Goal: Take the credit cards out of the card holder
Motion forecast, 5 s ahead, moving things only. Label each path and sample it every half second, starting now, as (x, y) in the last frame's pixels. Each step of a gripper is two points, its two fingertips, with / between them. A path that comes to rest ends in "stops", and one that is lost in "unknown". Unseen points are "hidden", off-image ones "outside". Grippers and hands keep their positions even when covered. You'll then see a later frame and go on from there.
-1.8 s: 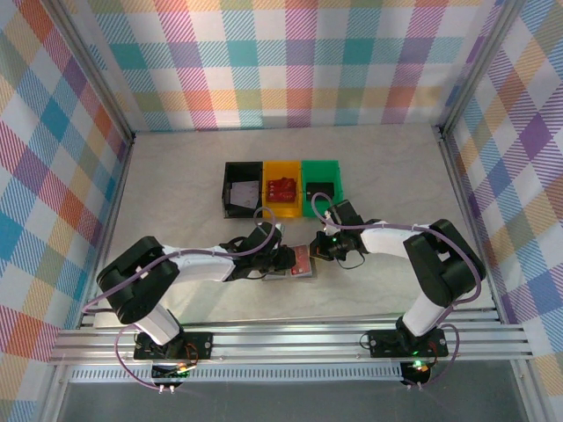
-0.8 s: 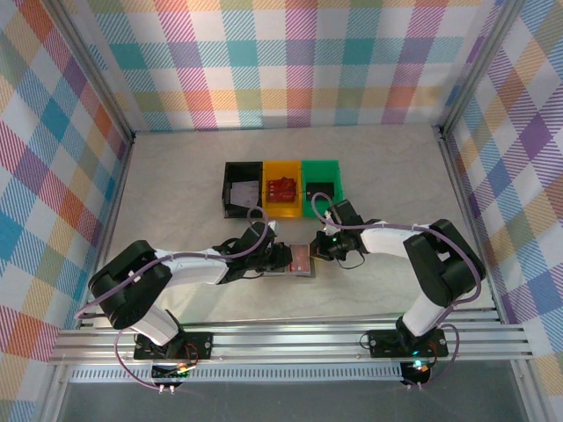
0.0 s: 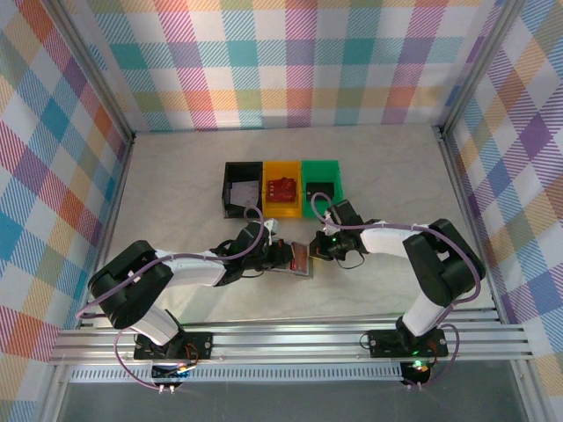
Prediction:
red credit card: (297, 257) (292, 254) (287, 252) (282, 250) (282, 255) (282, 260) (283, 264) (284, 262) (286, 260) (288, 259) (292, 251)
robot's left gripper: (295, 252)/(295, 252) (292, 251)/(292, 251) (288, 252)/(288, 252) (276, 244)/(277, 244) (272, 250)/(273, 250) (275, 256)/(276, 256) (275, 255)/(276, 255) (278, 251)/(278, 251) (279, 251)/(279, 251) (278, 251)/(279, 251) (271, 247)/(279, 247)
robot's right gripper: (312, 253)/(312, 253) (309, 252)/(309, 252) (300, 250)/(300, 250) (300, 250)/(300, 250) (291, 243)/(298, 243) (293, 256)/(301, 255) (292, 254)/(299, 252) (287, 260)/(293, 258) (288, 261)/(291, 259) (291, 258)/(293, 257) (293, 254)/(293, 254)

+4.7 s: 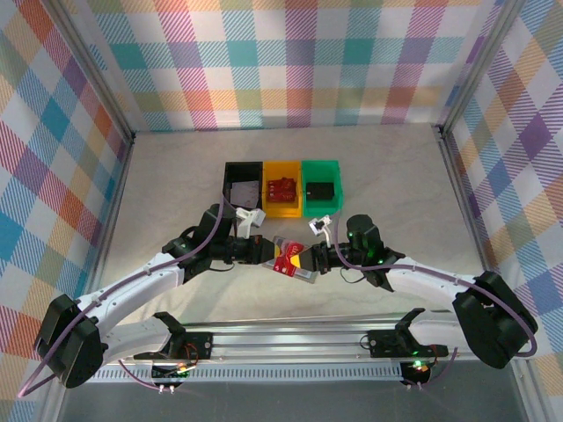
red credit card: (289, 258) (294, 245) (312, 216) (313, 214) (313, 215) (311, 219) (308, 219) (304, 219) (289, 213) (277, 200) (279, 193)
robot's left gripper: (278, 250)/(279, 250) (258, 237)/(272, 239) (257, 240)/(269, 237) (280, 233)/(290, 229) (297, 220)/(303, 216) (305, 222)/(308, 220) (305, 222)/(306, 221) (302, 223)/(302, 222) (288, 216)/(288, 216) (268, 203)/(269, 203) (279, 193)/(280, 193)
robot's right gripper: (292, 257)/(293, 256) (298, 246)/(298, 246) (317, 218)/(317, 218) (321, 213)/(321, 213) (320, 213)/(320, 213) (314, 220)/(314, 220) (311, 220)/(311, 220) (310, 220)/(310, 220) (318, 221)/(330, 225) (331, 228)/(353, 233) (333, 234)/(355, 237)

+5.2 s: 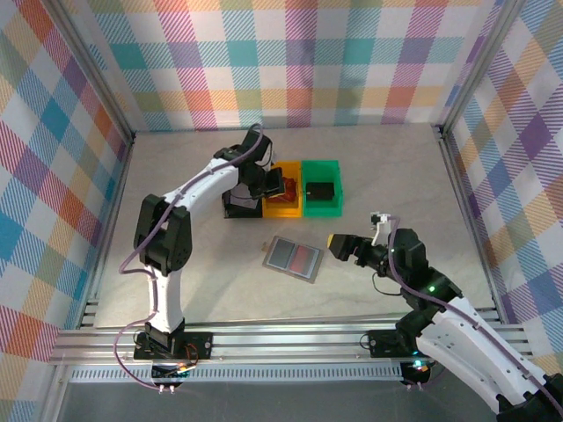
robot's left gripper: (282, 192)/(282, 192) (286, 186)/(286, 185) (288, 184)/(289, 184) (287, 187)/(290, 186) (285, 185)/(291, 184) (280, 185)/(288, 184) (280, 181)/(288, 180) (258, 205)/(269, 202) (267, 251)/(280, 249) (266, 258)/(280, 256) (266, 261)/(279, 259)
robot's right gripper: (333, 234)/(356, 237) (335, 236)/(357, 237) (335, 237)/(356, 238) (334, 237)/(356, 238) (334, 238)/(355, 238) (334, 238)/(355, 238) (334, 238)/(355, 238) (326, 243)/(343, 246) (316, 251)/(325, 254) (312, 254)/(322, 257) (312, 254)/(319, 257)

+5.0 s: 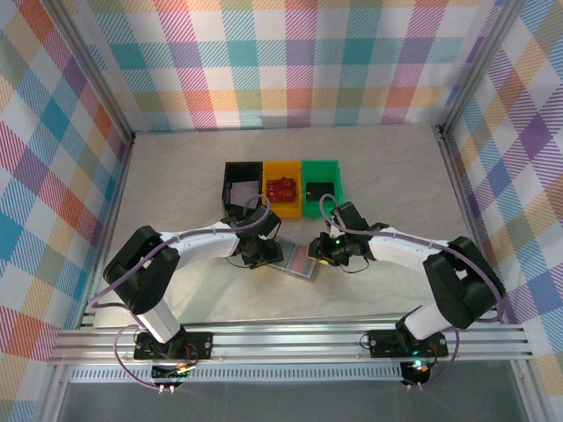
robot's left gripper: (266, 261)/(279, 259) (266, 262)/(279, 260) (266, 264)/(279, 261) (266, 264)/(279, 261) (266, 264)/(279, 261) (266, 264)/(279, 261) (266, 262)/(280, 260) (266, 262)/(280, 260) (256, 271)/(270, 269) (247, 266)/(262, 264) (246, 266)/(261, 264)
robot's right gripper: (312, 254)/(319, 257) (313, 252)/(321, 255) (312, 251)/(320, 254) (313, 251)/(318, 253) (310, 249)/(314, 251) (301, 245)/(305, 247) (297, 243)/(301, 245) (292, 242)/(297, 244) (288, 243)/(294, 245) (281, 245)/(289, 247) (282, 247)/(291, 249)

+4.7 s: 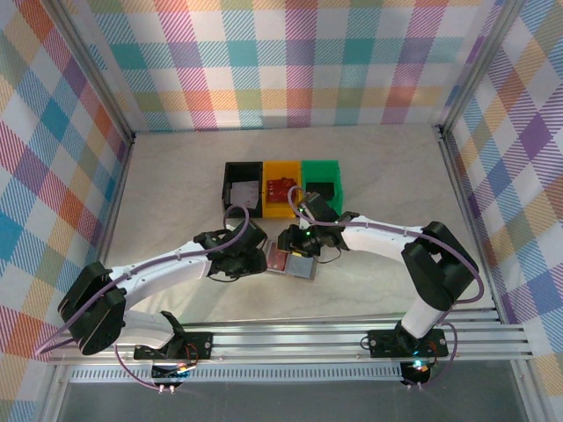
robot's right gripper: (281, 246)/(291, 249) (285, 249)/(294, 251) (288, 251)/(293, 252) (290, 254)/(294, 255) (289, 254)/(292, 255) (288, 252)/(292, 253) (287, 251)/(290, 252) stops

